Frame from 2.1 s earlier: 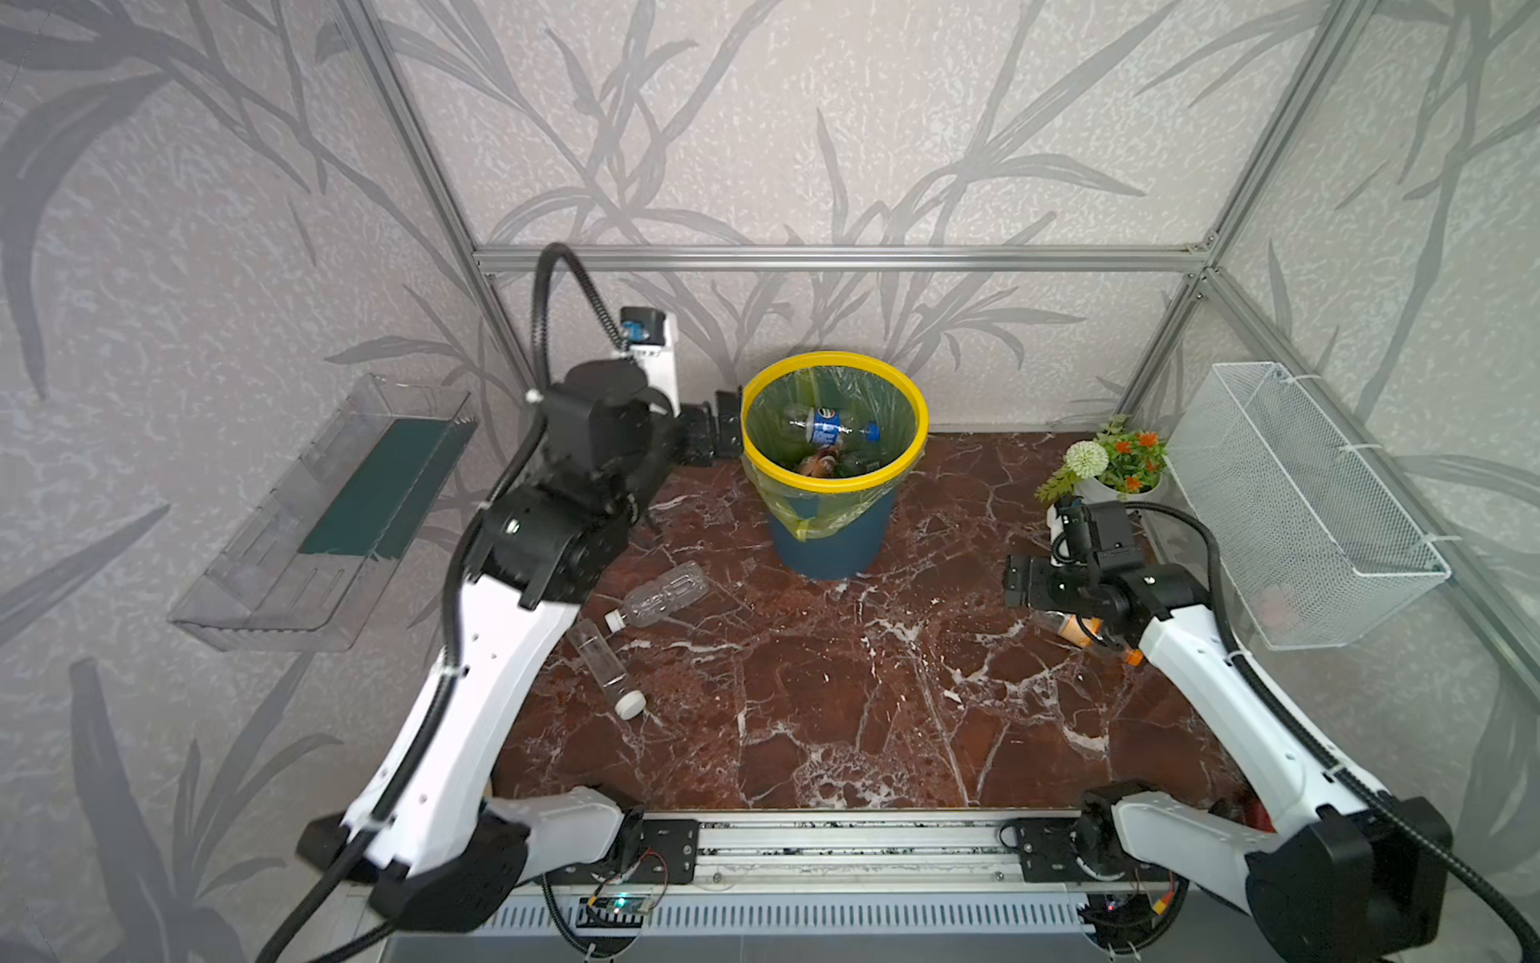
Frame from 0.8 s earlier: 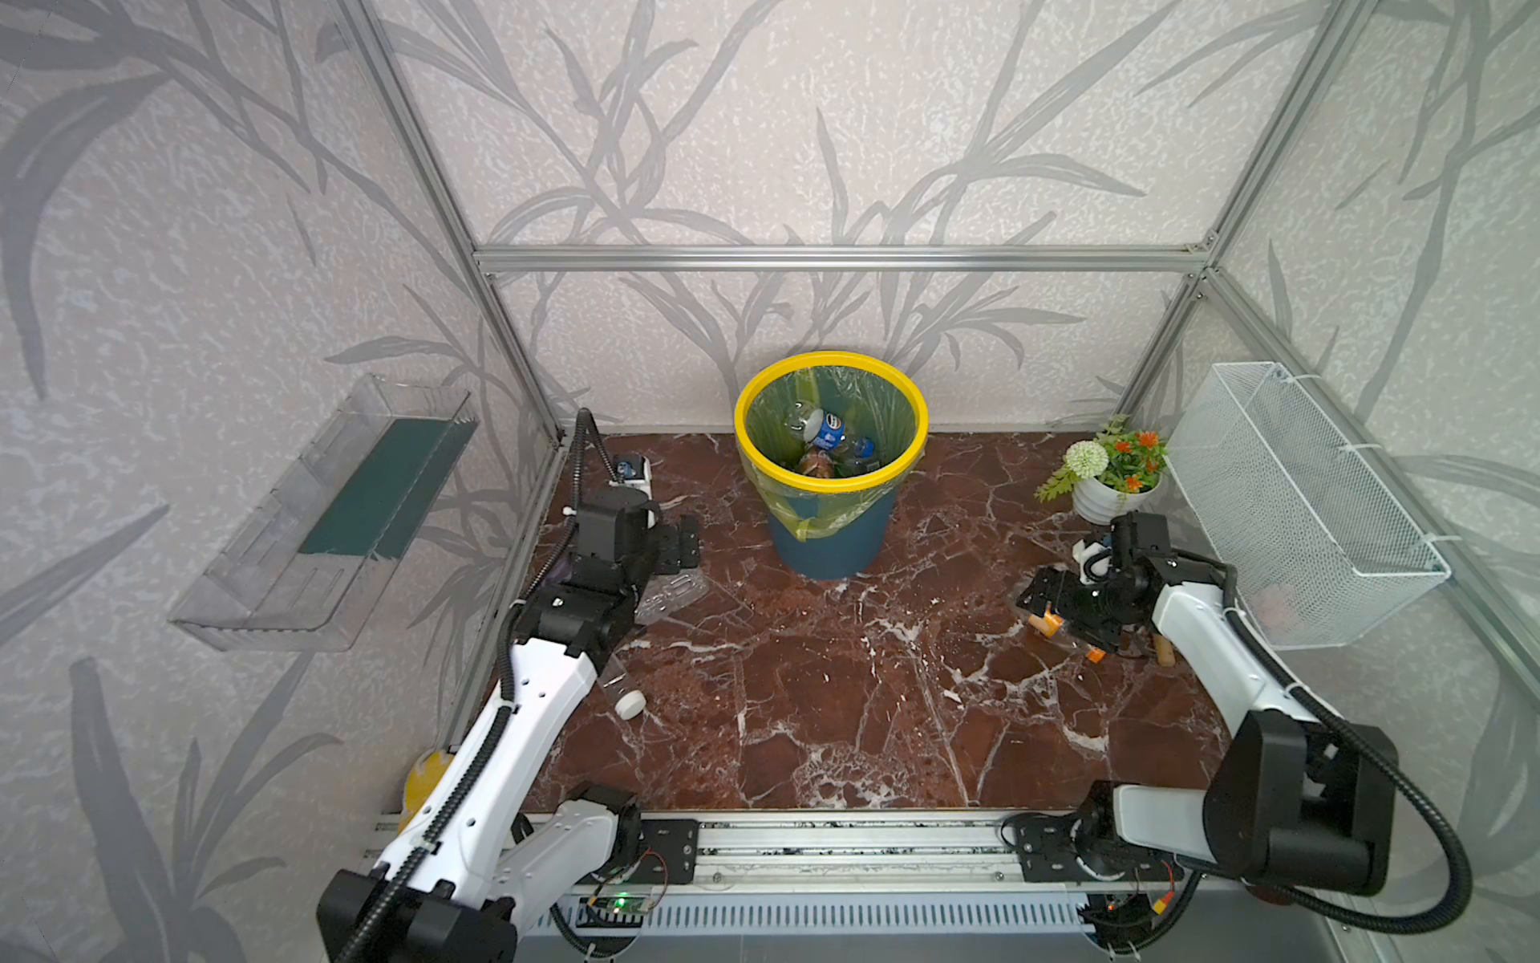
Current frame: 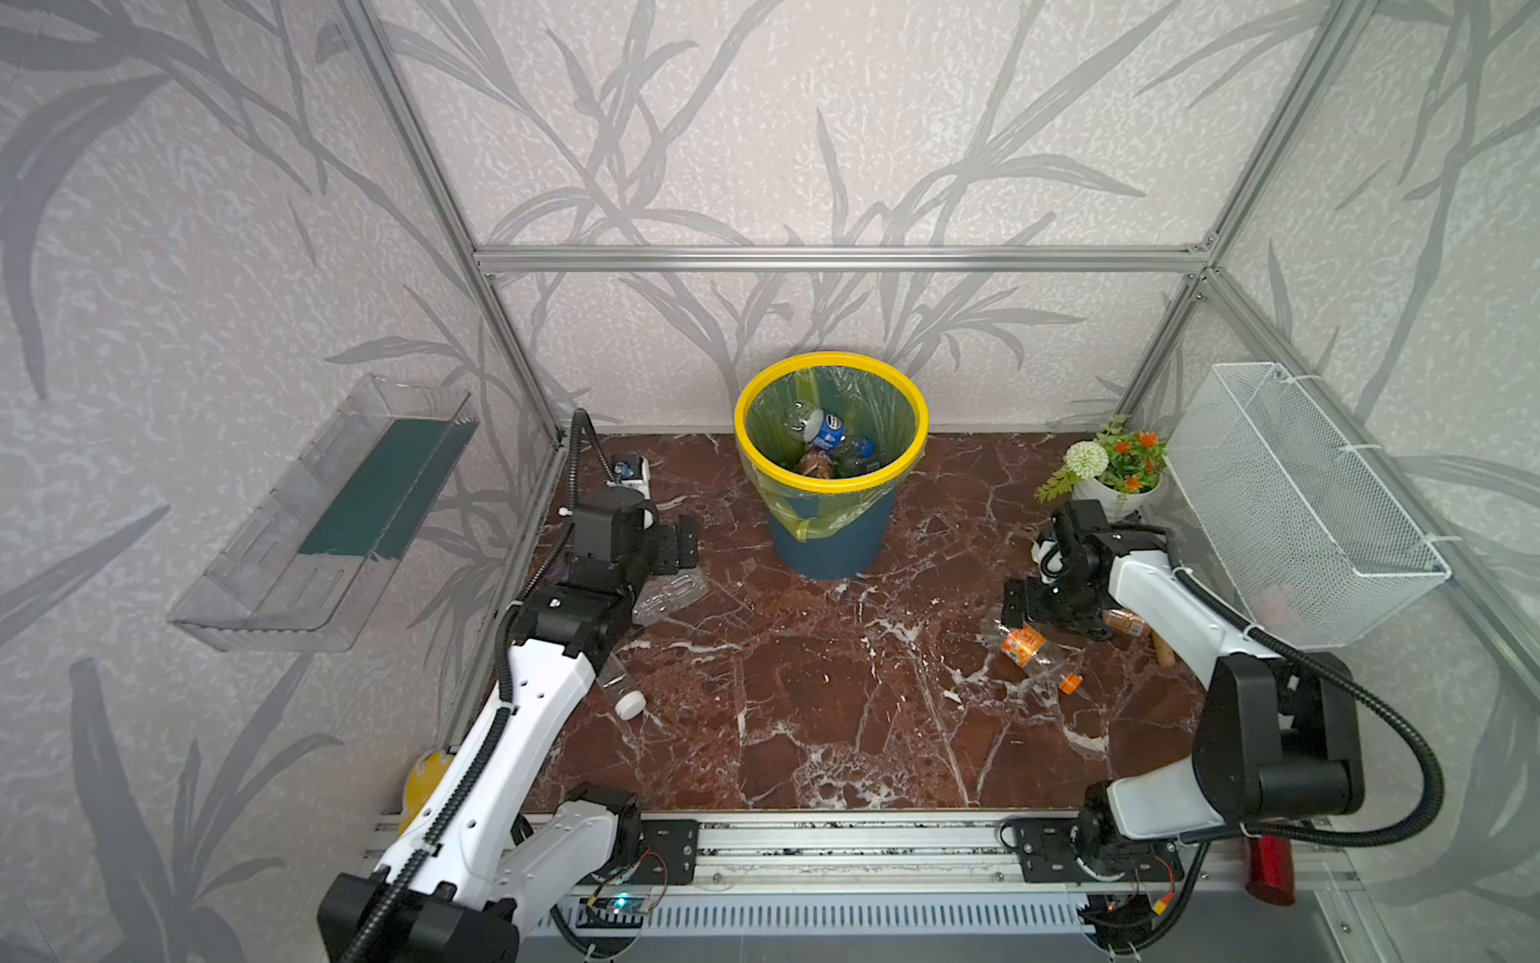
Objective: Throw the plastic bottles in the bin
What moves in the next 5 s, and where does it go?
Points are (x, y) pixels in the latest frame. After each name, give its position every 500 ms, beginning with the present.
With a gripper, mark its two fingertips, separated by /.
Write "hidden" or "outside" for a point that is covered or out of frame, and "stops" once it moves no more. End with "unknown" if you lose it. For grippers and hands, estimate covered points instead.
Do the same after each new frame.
orange-capped bottle: (1035, 655) (1006, 660) (1004, 630) (948, 443) (831, 445) (818, 450) stops
brown-label bottle: (1097, 604) hidden hidden (1097, 604) (1097, 604) (1097, 604) (1097, 604) (1097, 604) (1071, 638) stops
left gripper: (698, 518)/(698, 563) (695, 518)/(695, 563) (697, 522)/(697, 568) (703, 532)/(700, 580) (709, 530)/(702, 584) (739, 547)/(724, 599) stops
right gripper: (1006, 585)/(1003, 624) (982, 607)/(987, 650) (982, 588)/(987, 631) (929, 419)/(950, 486) (910, 400)/(921, 459) (1066, 534)/(1056, 575) (1080, 537)/(1064, 573) (1068, 522)/(1059, 561) (1037, 551)/(1020, 590) (1040, 581)/(1033, 621) (1038, 598)/(1037, 637)

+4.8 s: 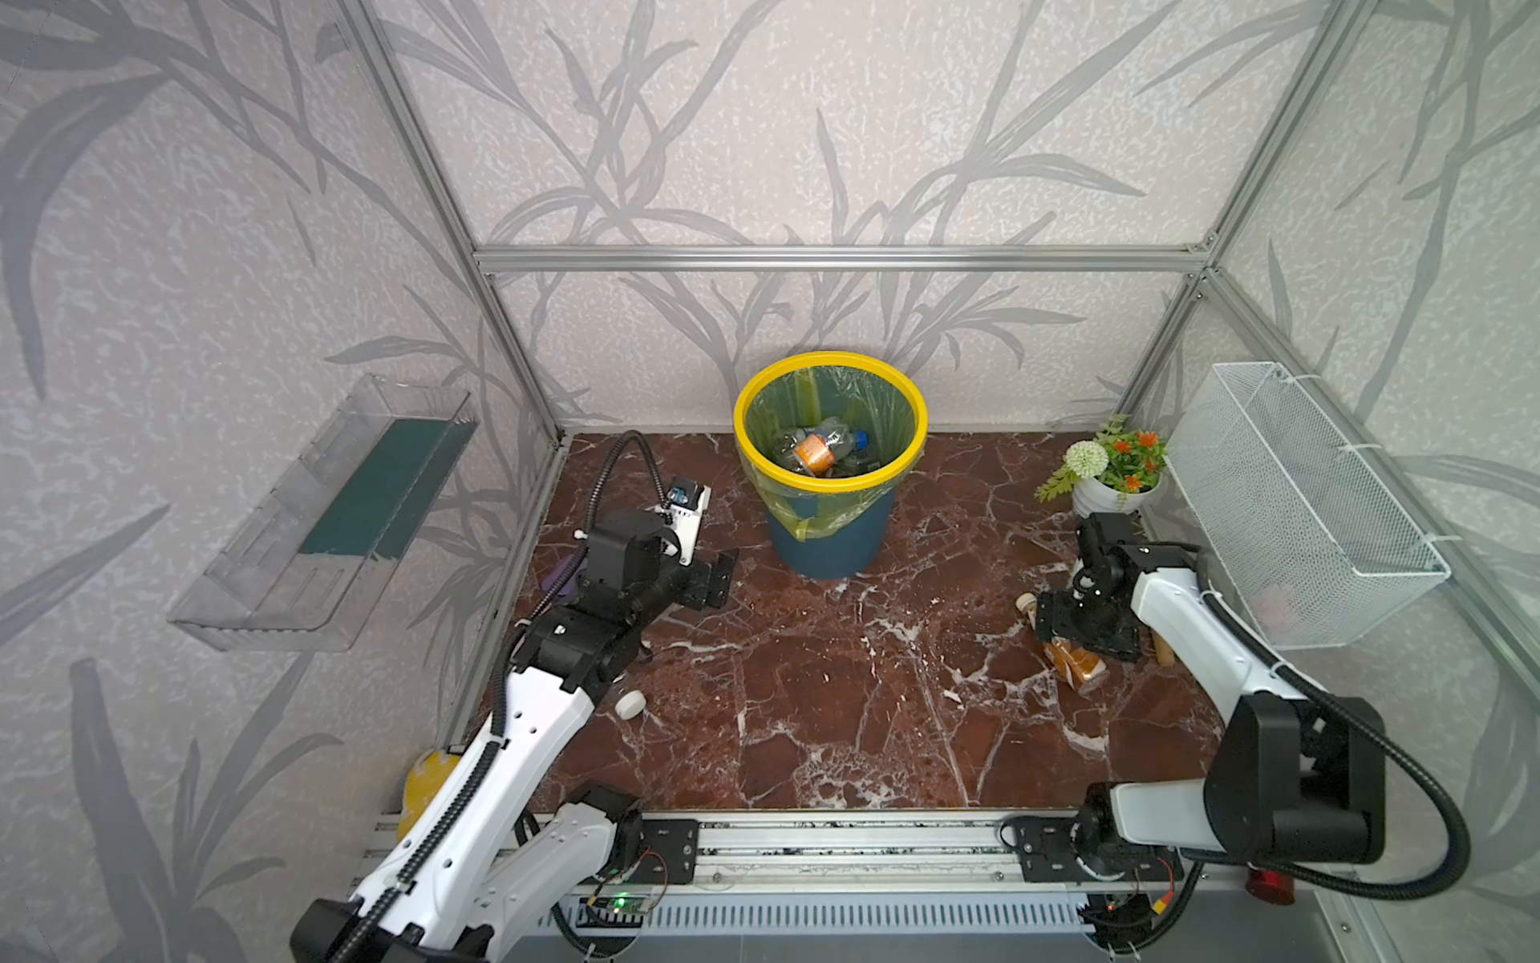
brown-label bottle: (1064, 643) (1059, 636) (1056, 631) (1025, 525) (882, 467) (782, 432) stops
left gripper: (736, 556)/(722, 604) (734, 554)/(722, 604) (736, 556)/(722, 604) (714, 549)/(715, 595) (673, 600)/(659, 641) (645, 640)/(615, 679) stops
right gripper: (1042, 597)/(1039, 638) (1036, 596)/(1035, 634) (1037, 595)/(1032, 629) (1003, 538)/(1014, 590) (942, 459)/(957, 512) (941, 446)/(954, 497) (1019, 529)/(1023, 573) (1011, 542)/(1014, 582) (1006, 578)/(1011, 616) stops

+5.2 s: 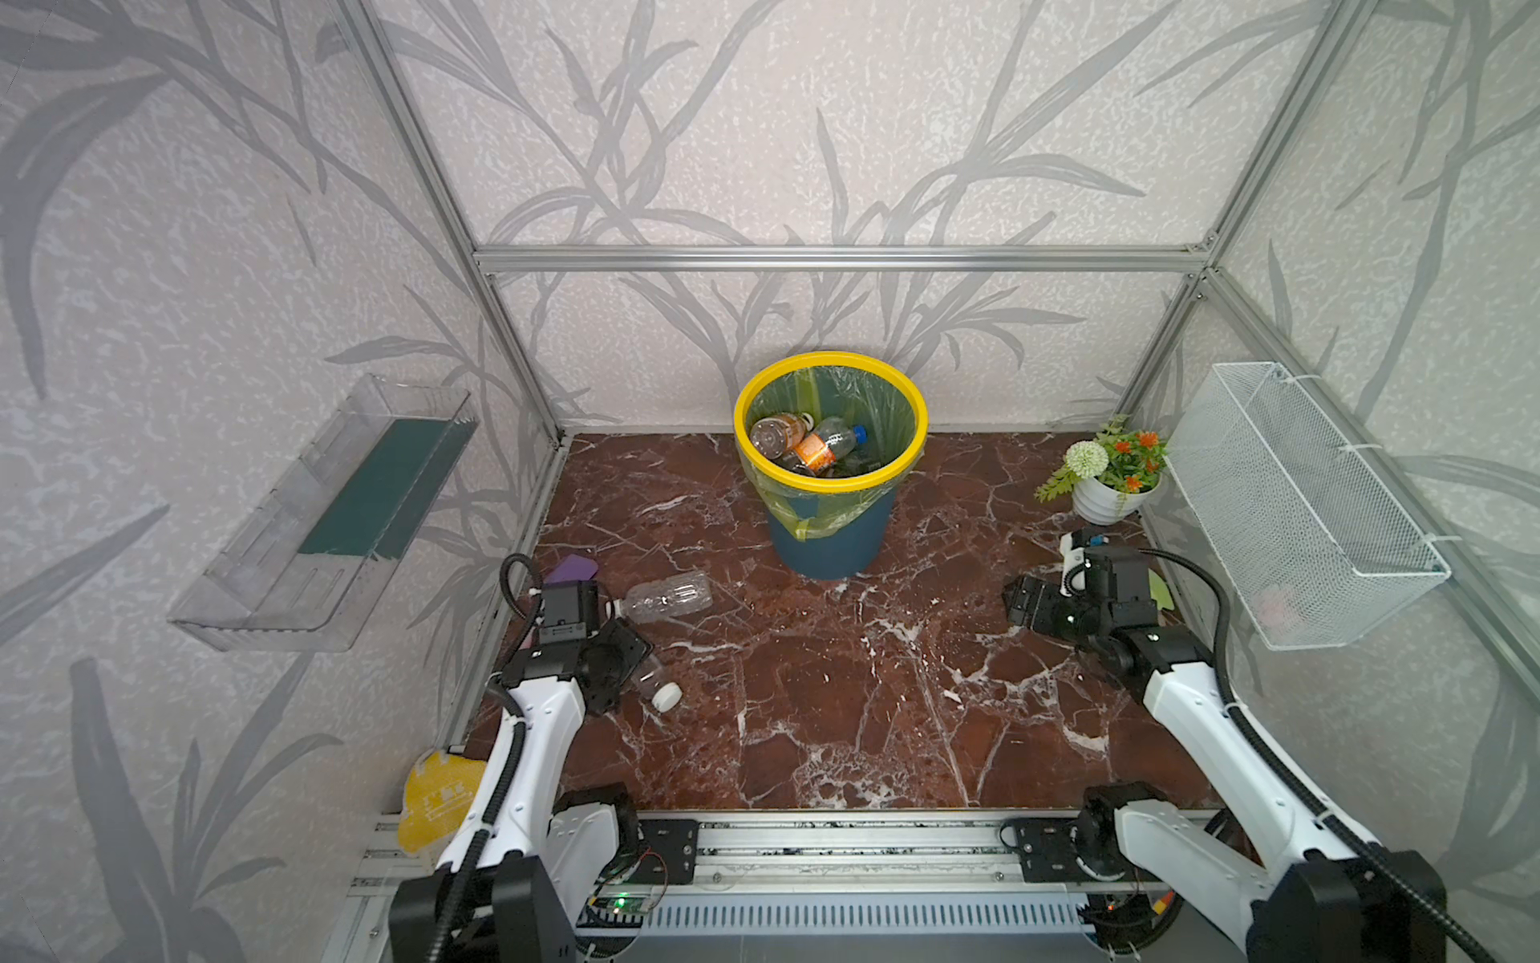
clear bottle with wide white cap: (640, 667) (638, 664) (630, 652) (684, 518) (836, 430) (859, 455) stops
clear bottle with small cap: (662, 599) (662, 599) (662, 599) (662, 599) (662, 599) (662, 599) (662, 599) (662, 599) (658, 595) (646, 529) (630, 447)
left gripper: (650, 648)/(616, 684) (652, 636)/(616, 677) (642, 631)/(611, 667) (681, 468)/(664, 511) (770, 327)/(767, 379) (641, 429)/(643, 482) (682, 558)/(658, 585) (692, 580)/(672, 614) (682, 575)/(674, 614) (666, 539)/(648, 576) (649, 486)/(626, 533)

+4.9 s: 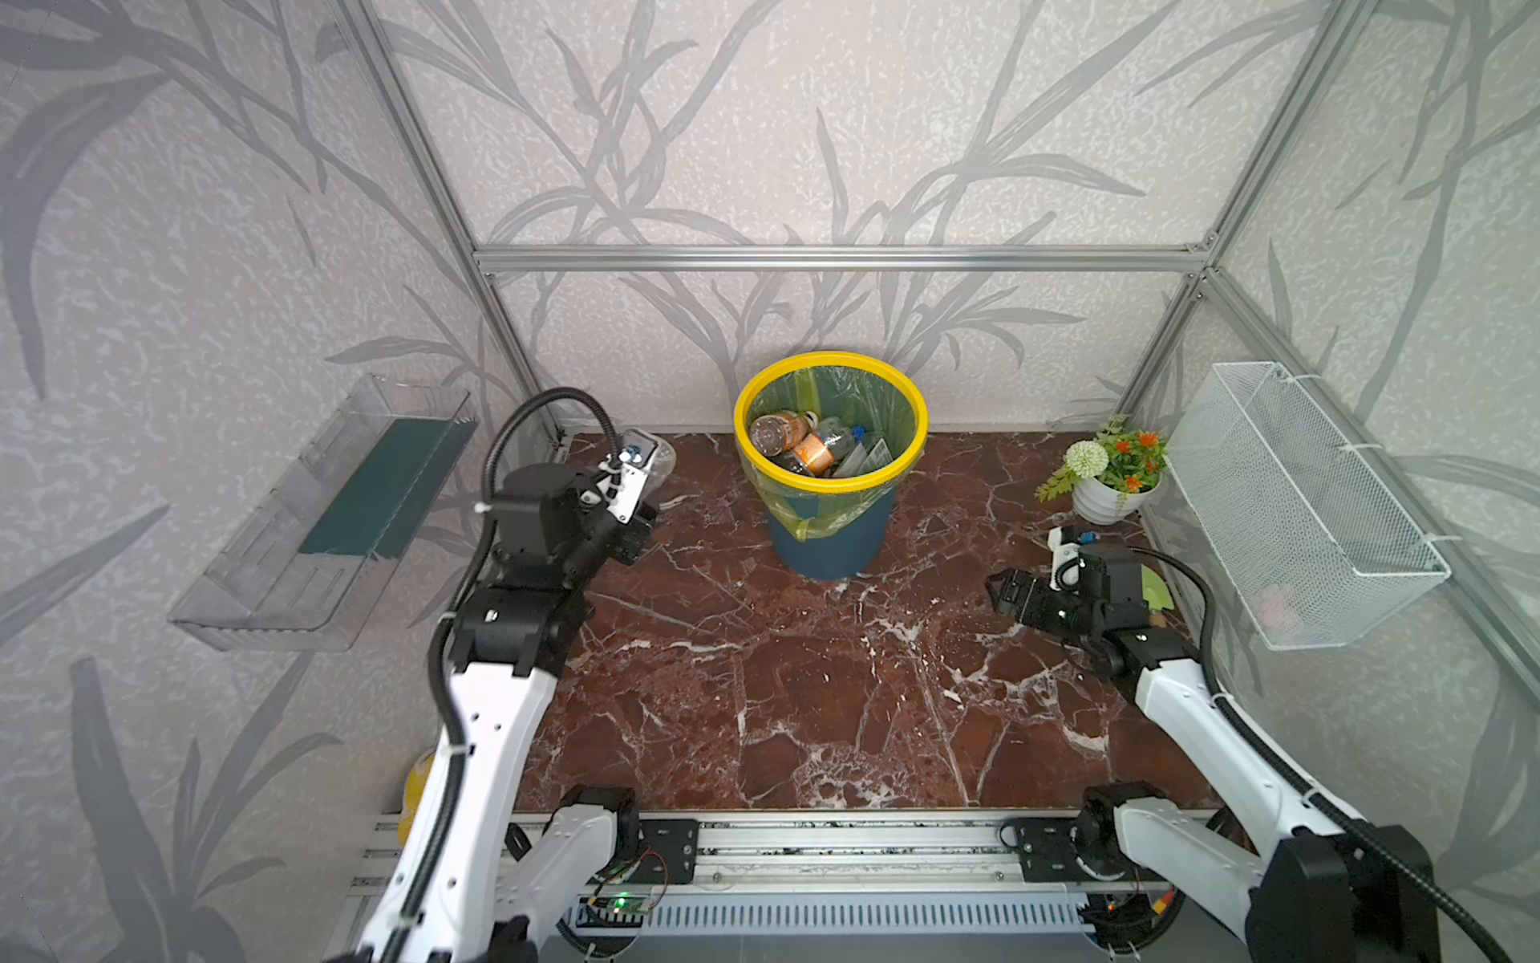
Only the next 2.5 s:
clear bottle with small cap: (638, 481) (756, 406) (835, 431) stops
left gripper: (654, 513)/(628, 549) (769, 415)/(746, 462) (671, 425)/(678, 477) (637, 550)/(647, 582) (650, 565)/(658, 599) (671, 563)/(676, 599)

